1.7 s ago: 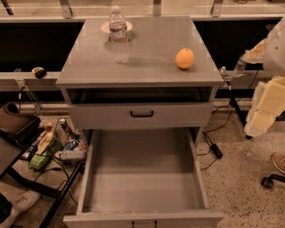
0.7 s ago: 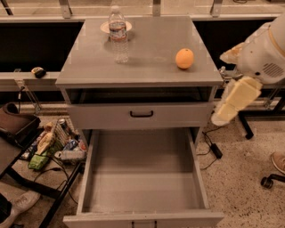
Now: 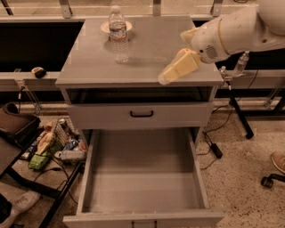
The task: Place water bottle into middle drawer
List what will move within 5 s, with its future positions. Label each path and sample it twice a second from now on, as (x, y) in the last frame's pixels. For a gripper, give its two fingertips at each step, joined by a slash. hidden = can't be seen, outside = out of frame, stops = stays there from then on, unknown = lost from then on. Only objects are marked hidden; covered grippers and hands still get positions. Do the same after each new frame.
clear plastic water bottle: (119, 37) (119, 37) (119, 37) (119, 37) (117, 36) (110, 40) (94, 53) (88, 50) (90, 53) (90, 55) (90, 57)
robot gripper with yellow fingers: (162, 81)/(182, 35) (152, 70)/(174, 29) (135, 58)/(159, 23) (114, 45)/(139, 16) (101, 40)/(124, 14) (94, 38)/(112, 16) (94, 37)/(104, 26) (98, 35)/(102, 29) (97, 36)/(102, 28) (94, 39)/(104, 25) (91, 39)/(100, 22)

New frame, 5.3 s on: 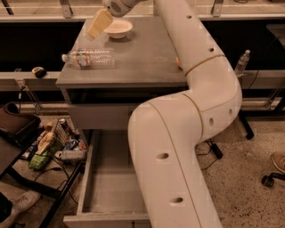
clear plastic water bottle: (90, 57) (90, 57) (90, 57) (90, 57) (90, 57) (89, 58) (89, 59) (89, 58) (91, 57) (93, 57) (96, 59)
robot gripper with yellow fingers: (89, 37)/(95, 19) (97, 47)/(100, 26) (99, 53)/(101, 31) (97, 58)/(98, 35) (94, 67)/(95, 42) (94, 72)/(94, 49) (94, 69)/(94, 52) (95, 68)/(95, 52) (96, 68)/(96, 52) (98, 68)/(99, 52) (102, 69)/(103, 53)

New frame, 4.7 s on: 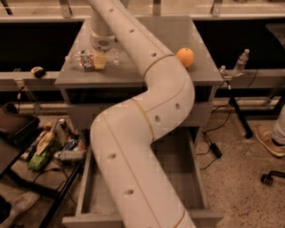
clear plastic water bottle: (94, 58) (98, 59) (98, 61) (97, 63) (103, 69) (110, 77) (112, 84) (104, 104) (104, 143) (108, 171) (110, 174)
robot gripper with yellow fingers: (99, 69)/(100, 53) (103, 70)/(104, 54) (103, 71)/(105, 55) (102, 74)/(104, 57) (108, 79)/(109, 63) (114, 87)/(116, 71) (114, 96)/(117, 78) (103, 117)/(106, 99) (101, 155)/(105, 139) (104, 181)/(108, 167) (106, 183)/(110, 170)

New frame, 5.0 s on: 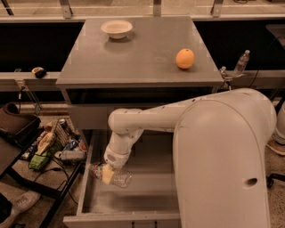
clear plastic water bottle: (110, 174) (128, 172) (146, 170) (160, 169) (166, 170) (163, 171) (164, 172) (167, 170) (169, 167) (169, 167) (168, 170)
robot gripper with yellow fingers: (106, 183)/(110, 170) (125, 181)/(128, 169) (143, 179)/(147, 167) (157, 178)/(161, 166) (163, 178)/(167, 167) (160, 180)/(164, 167) (156, 183)/(163, 165) (153, 185)/(162, 162) (154, 183)/(163, 159) (157, 179)/(165, 155) (163, 172)/(171, 148)

